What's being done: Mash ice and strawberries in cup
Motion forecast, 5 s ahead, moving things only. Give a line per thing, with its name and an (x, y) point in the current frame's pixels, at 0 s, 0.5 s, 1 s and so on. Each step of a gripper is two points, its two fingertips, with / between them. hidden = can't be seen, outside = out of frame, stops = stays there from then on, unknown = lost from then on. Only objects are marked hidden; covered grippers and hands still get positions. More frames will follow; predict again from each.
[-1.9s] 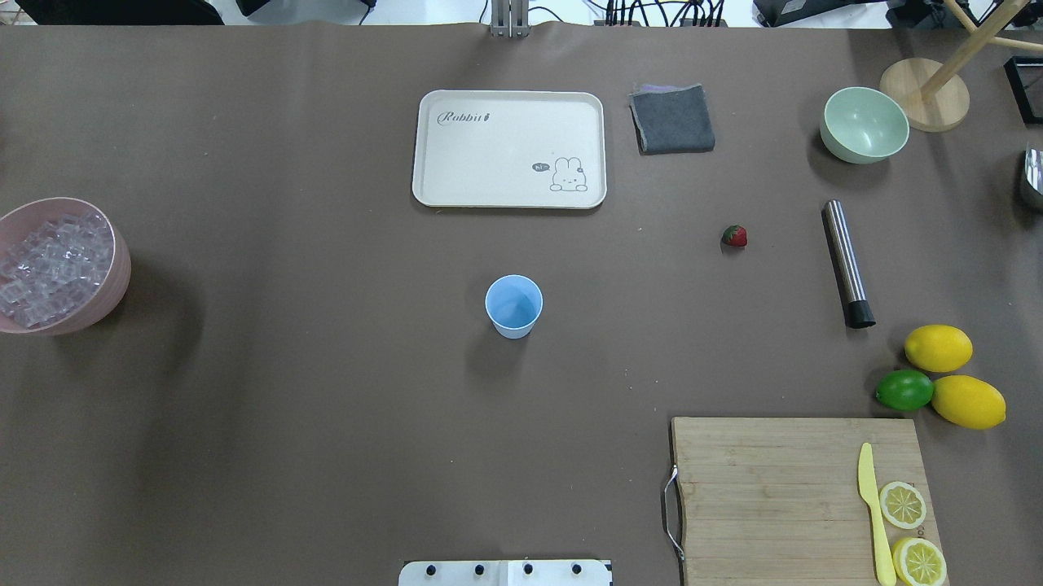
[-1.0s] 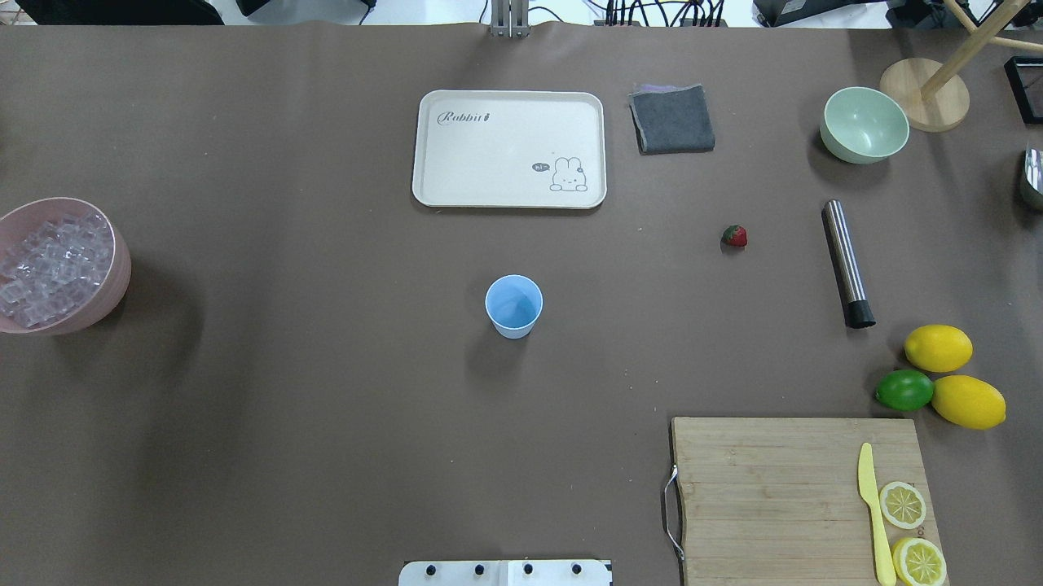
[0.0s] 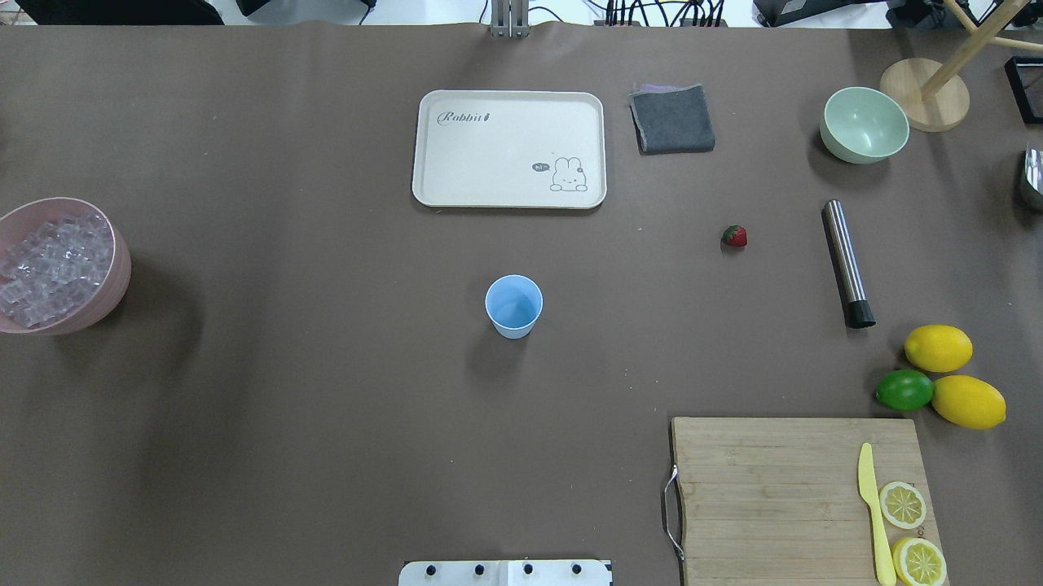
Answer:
robot's left gripper: outside outside outside outside outside outside outside outside/(13, 295) outside/(14, 305) outside/(14, 306) (0, 276)/(18, 303)

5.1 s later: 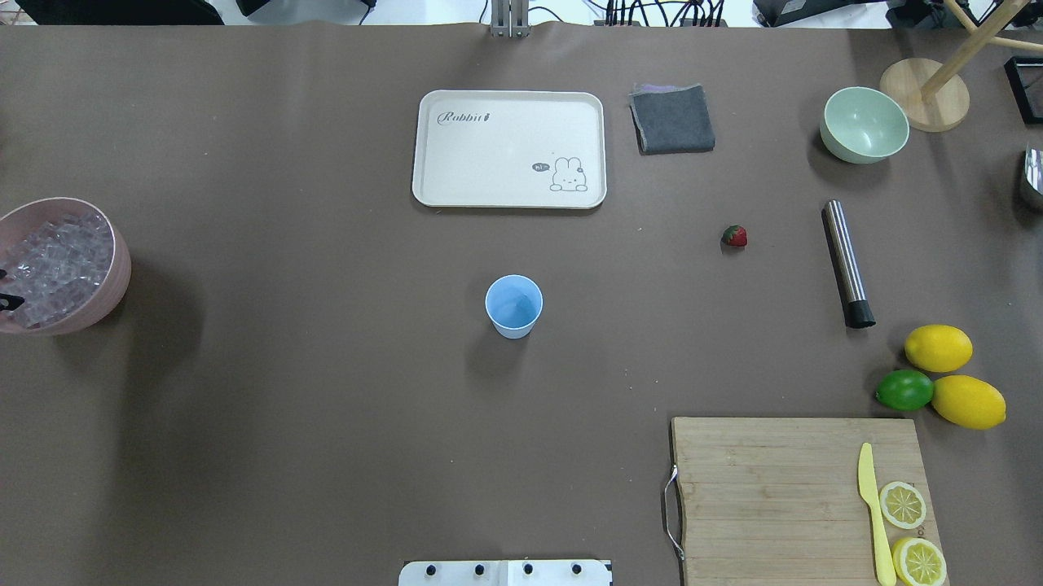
clear ice cube: (16, 290) (18, 285) (58, 265) (103, 243) (192, 242) (339, 266) (457, 287) (479, 297) (502, 307) (520, 314) (520, 314)
robot's left gripper: (2, 277)/(19, 303) (13, 283)/(22, 296) (9, 270)/(17, 282) (55, 232)/(66, 242) (183, 239)/(196, 240) (334, 252)/(350, 249) (459, 291)/(476, 288) (502, 295)/(519, 291) (485, 289)/(524, 282) (360, 261)/(422, 258) (148, 243)/(212, 246)

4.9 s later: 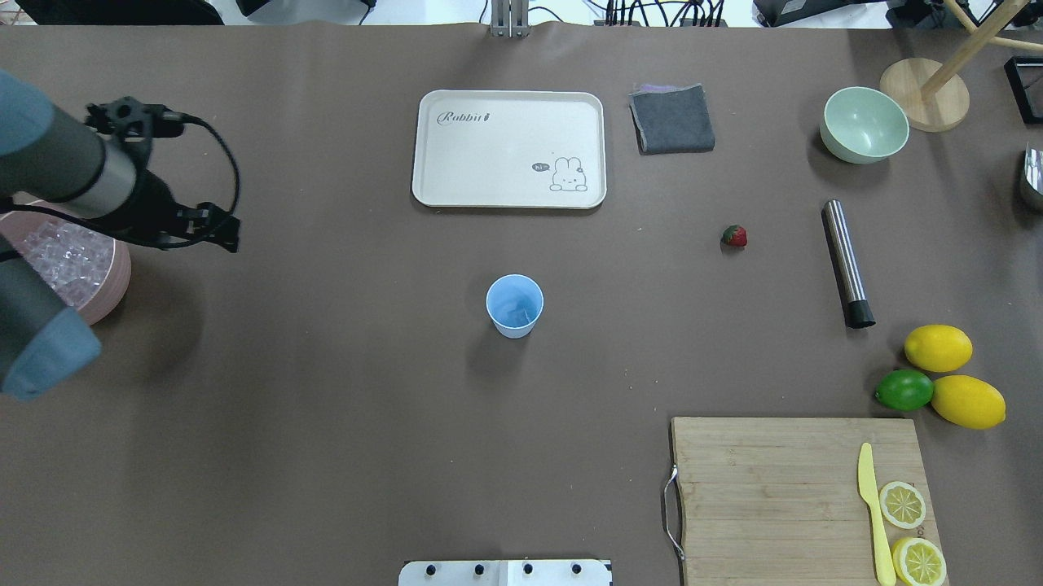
clear ice cube: hidden (41, 290) (41, 290) (41, 290) (41, 290) (40, 292) (33, 284) (87, 274) (233, 276) (379, 277) (489, 288)
robot's left gripper: (174, 243)/(237, 245) (49, 267)/(116, 270) (5, 272)/(68, 274) (3, 274)/(62, 276) (11, 282)/(64, 284) (22, 286)/(64, 287) (36, 285)/(52, 286) (21, 236)/(38, 236) (196, 209)/(212, 208) (398, 243)/(413, 241) (482, 276)/(497, 274)

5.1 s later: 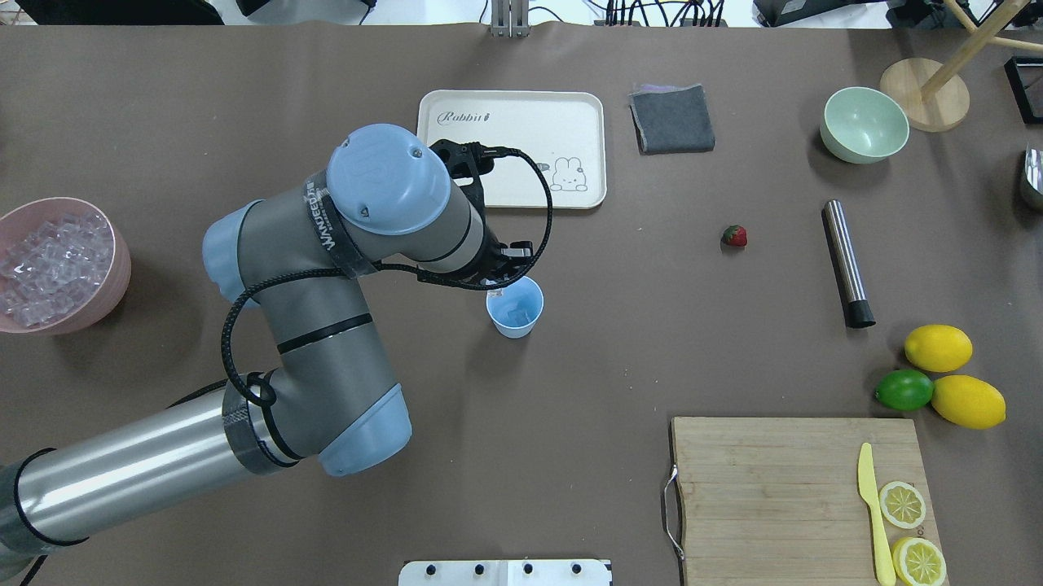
clear ice cube: (497, 291) (509, 306) stops
clear ice cube: (37, 309) (37, 309) (37, 309) (37, 309) (37, 309) (37, 309) (37, 309) (37, 309) (37, 314) (49, 301) (78, 277)
robot's left gripper: (487, 279)/(502, 278) (492, 292)/(525, 289) (380, 259)/(440, 258) (183, 227)/(242, 236) (23, 249)/(84, 250) outside/(45, 275) outside/(41, 287) (2, 306)/(58, 302) (18, 312)/(55, 309) (38, 304)/(54, 303) (64, 268)/(79, 267)

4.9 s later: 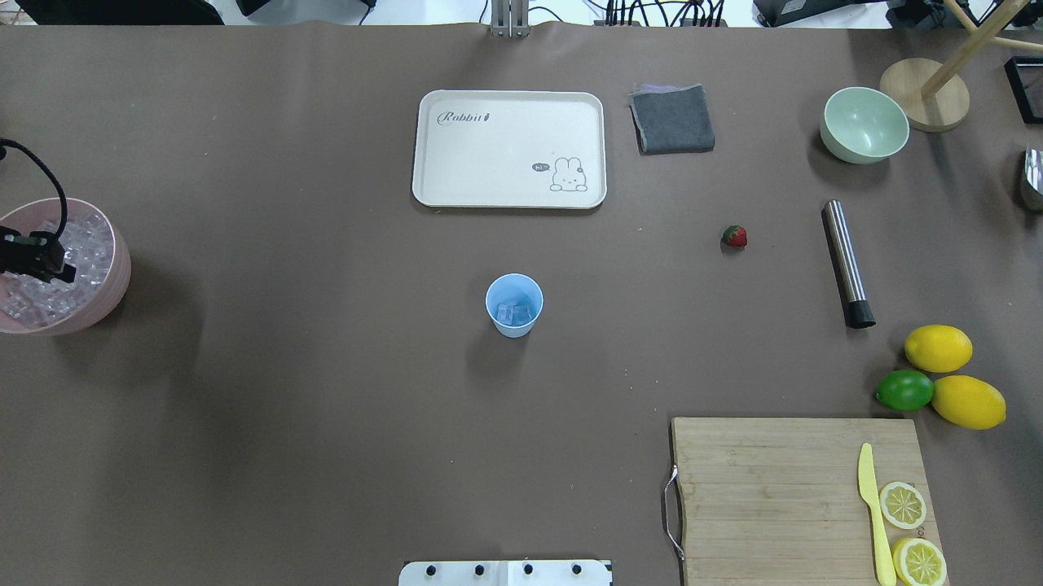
clear ice cube: (62, 283) (191, 232) (361, 242) (464, 278) (508, 300) (514, 304) stops
red strawberry: (735, 238) (735, 238) (735, 238) (735, 238) (735, 238) (735, 238) (735, 238) (735, 238) (721, 221) (677, 214) (603, 238)
robot's left gripper: (57, 275)/(73, 275) (168, 211)/(183, 208) (352, 237)/(367, 232) (464, 273)/(479, 269) (502, 294)/(518, 289) (506, 299)/(522, 294) (490, 303)/(542, 289) (483, 294)/(545, 276) (397, 252)/(459, 238) (229, 221)/(290, 221) (72, 207)/(133, 218)
robot's right gripper: outside (972, 220)/(1019, 212) (903, 208)/(950, 198) (856, 206)/(904, 193) (805, 210)/(852, 194) (748, 234)/(794, 220) (717, 243)/(763, 230) (721, 244)/(743, 238) (710, 229)/(727, 225) (671, 213)/(688, 210) (588, 241)/(607, 240)

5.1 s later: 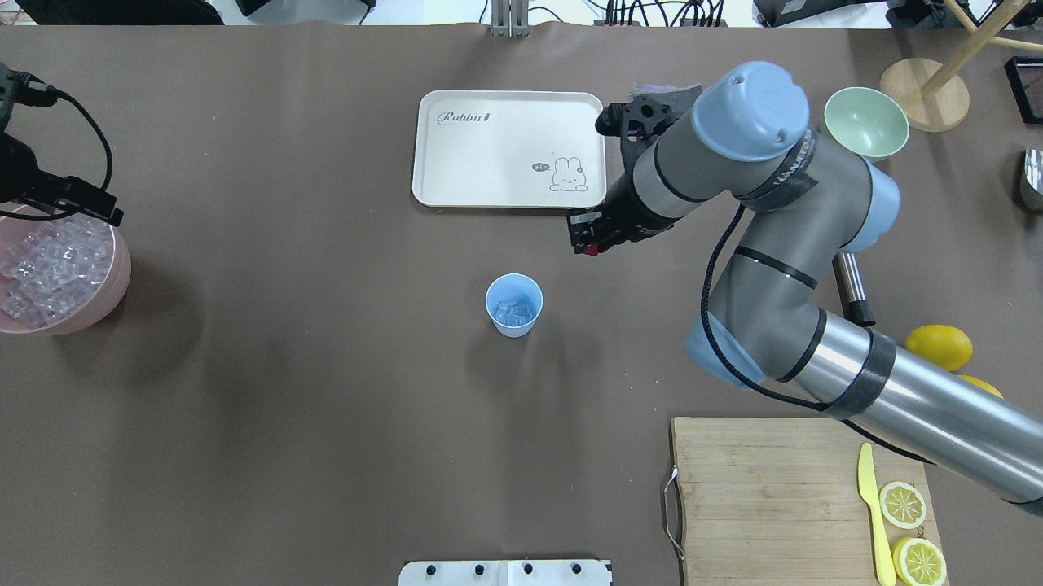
red strawberry: (590, 244) (525, 281) (514, 296) (521, 305) stops
robot's left gripper: (56, 207)/(118, 219) outside/(41, 220) outside outside outside outside stops
robot's right gripper: (574, 248)/(594, 246) (511, 286)/(533, 284) (496, 302)/(518, 300) (492, 300)/(535, 295) (544, 267)/(609, 263) (700, 231)/(762, 229) (812, 232)/(874, 231) (824, 235)/(881, 234) (828, 239)/(865, 238) (827, 235)/(843, 235) (807, 218)/(823, 218)

